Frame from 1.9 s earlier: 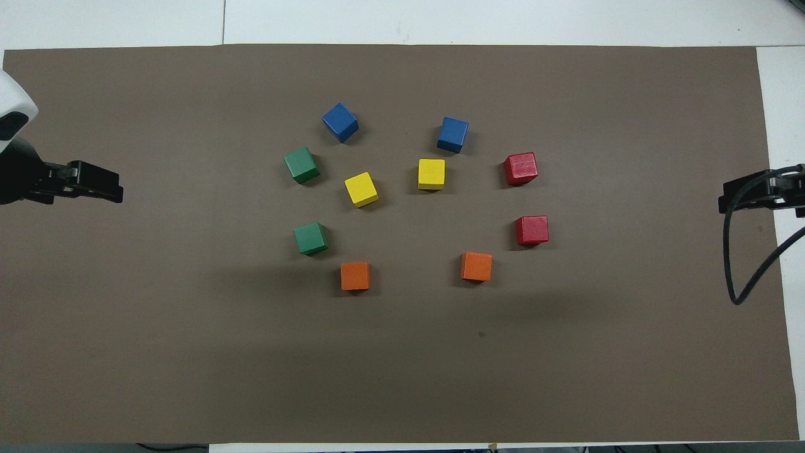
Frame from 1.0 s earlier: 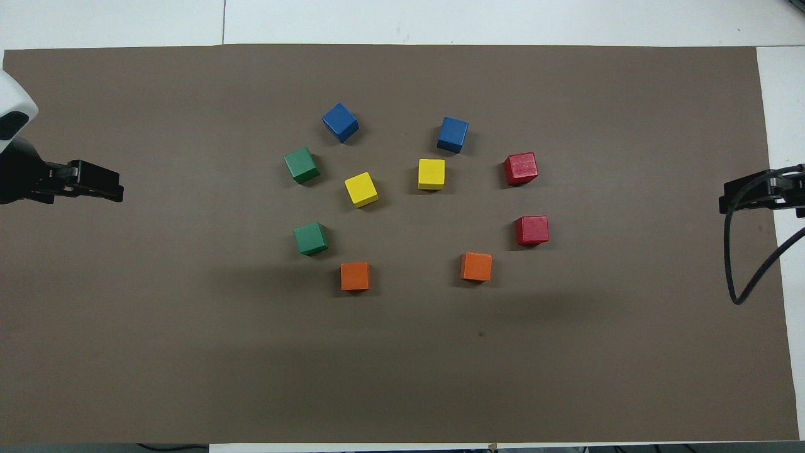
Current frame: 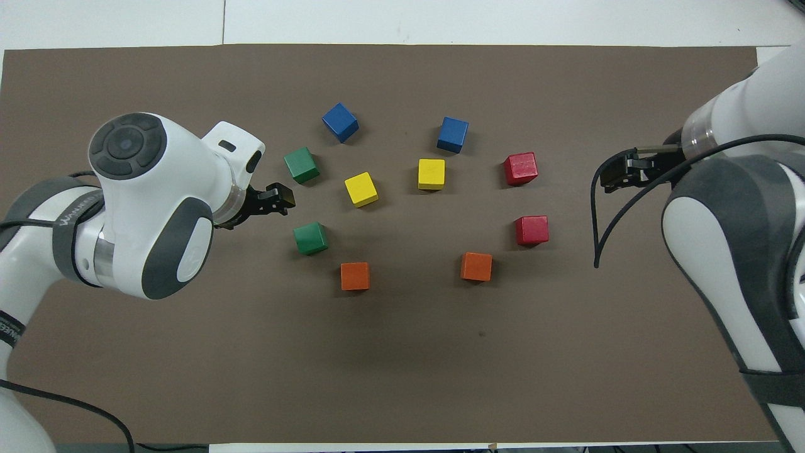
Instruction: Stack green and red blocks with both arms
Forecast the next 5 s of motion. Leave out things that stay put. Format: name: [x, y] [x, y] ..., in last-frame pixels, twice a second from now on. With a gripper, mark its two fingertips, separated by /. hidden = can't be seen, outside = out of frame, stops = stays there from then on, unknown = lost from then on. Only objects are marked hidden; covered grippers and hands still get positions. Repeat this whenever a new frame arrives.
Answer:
green block: [311, 238] [311, 238] [311, 238] [311, 238] [311, 238] [300, 235] [212, 205] [163, 190] stops
red block: [532, 230] [532, 230] [532, 230] [532, 230] [532, 230] [532, 230] [532, 230] [532, 230] [590, 212] [660, 191] [653, 198]
robot's left gripper: [278, 205]/[228, 218] [312, 210]/[268, 229] [329, 223]/[286, 239] [331, 232]/[287, 244] [331, 235]/[288, 246] [319, 237]/[294, 244] [241, 202]/[214, 208] [169, 191]/[142, 195] [178, 188]/[153, 191] [178, 191]/[152, 194] [162, 193]/[136, 195]
robot's right gripper: [675, 186]/[613, 185] [613, 183]/[559, 180] [577, 200]/[528, 195] [572, 215]/[525, 211] [562, 225]/[516, 224] [561, 225]/[515, 226] [559, 226]/[514, 227] [554, 226]/[510, 227] [551, 229]/[525, 229] [676, 193]/[648, 194] [660, 197]/[634, 199]

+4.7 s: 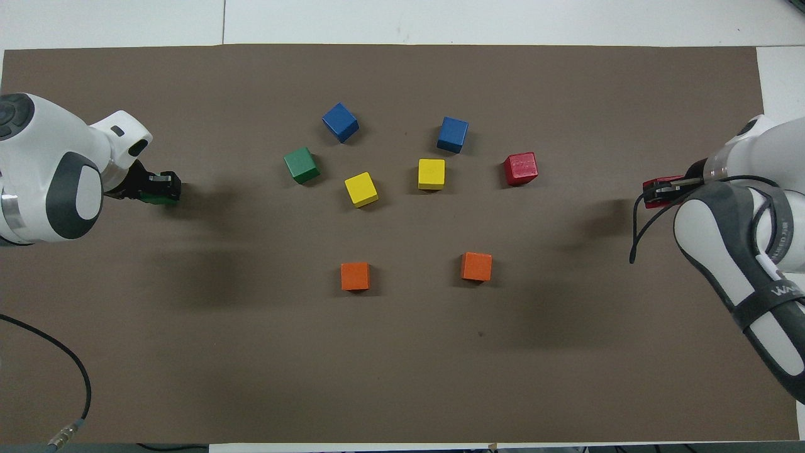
red block: [662, 193] [648, 202] [635, 210] stops
robot's left gripper: [173, 193]/[147, 195] [161, 196]/[136, 198] [163, 198]/[137, 200] [164, 198]/[139, 201] [170, 195]/[131, 199] [164, 175]/[118, 181] [234, 150]/[189, 168] [309, 143]/[267, 163] [314, 141]/[272, 160] [319, 153]/[279, 171] [320, 155]/[281, 174]
robot's right gripper: [676, 193]/[649, 195] [656, 200]/[630, 202] [649, 210]/[624, 213] [648, 210]/[623, 213] [648, 210]/[623, 213] [648, 210]/[623, 212] [646, 210]/[621, 213] [658, 208]/[617, 212] [682, 169]/[632, 175] [633, 138]/[582, 146] [584, 132]/[535, 140]

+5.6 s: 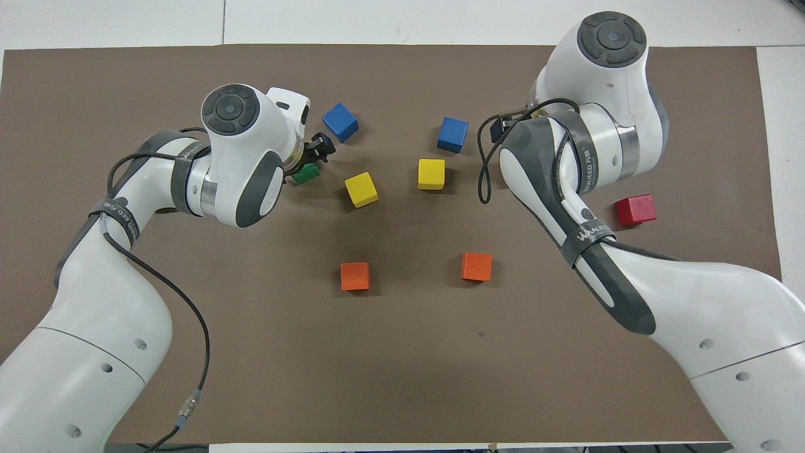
green block: [301, 165] [302, 166] [269, 164] [154, 167] [127, 174] [127, 179] [119, 183] [131, 186] stops
red block: hidden hidden hidden hidden hidden hidden [610, 155] [650, 198] [653, 206] stops
robot's left gripper: [320, 155]/[282, 175] [318, 158]/[287, 175] [288, 162]/[263, 172] [171, 166]/[142, 172] [142, 175]/[113, 178] [137, 184]/[110, 187] [141, 185]/[113, 188] [146, 187]/[119, 190] [147, 188]/[120, 190] [148, 184]/[121, 187] [161, 193]/[116, 197]
robot's right gripper: [553, 133]/[506, 139] [549, 142]/[504, 146] [546, 153]/[502, 156] [543, 161]/[501, 164] [529, 167]/[504, 166] [589, 149]/[561, 149] [657, 162]/[628, 164] [660, 193]/[632, 195] [666, 202]/[638, 205] stops

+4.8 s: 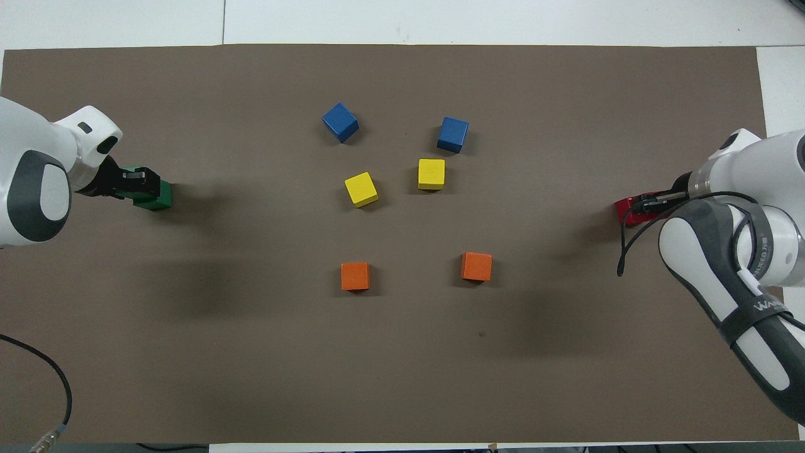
robot's left gripper: [160, 193]/[117, 197] [158, 191]/[112, 195] [125, 196]/[71, 201] [107, 211]/[47, 215] [109, 209]/[46, 211] [108, 204]/[44, 206] [110, 208]/[45, 210] [101, 208]/[35, 209] [91, 202]/[23, 204] [93, 198]/[25, 200] [91, 218]/[22, 220]
robot's right gripper: [664, 204]/[637, 207] [663, 205]/[637, 208] [663, 206]/[636, 208] [662, 207]/[635, 210] [662, 207]/[635, 210] [675, 204]/[629, 209] [702, 183]/[650, 189] [756, 177]/[694, 184] [794, 198]/[727, 203] outside/[741, 217] outside/[743, 216]

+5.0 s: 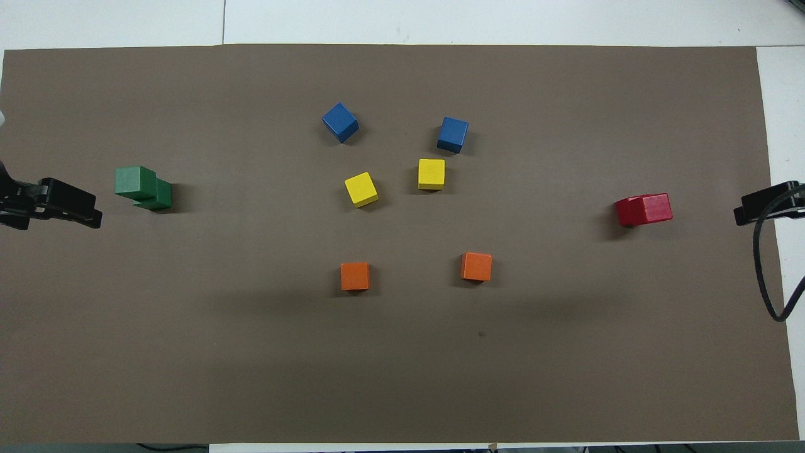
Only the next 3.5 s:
robot's right gripper: outside/[742, 216] outside/[751, 205] outside/[757, 203] outside/[757, 203] outside/[751, 203] stops

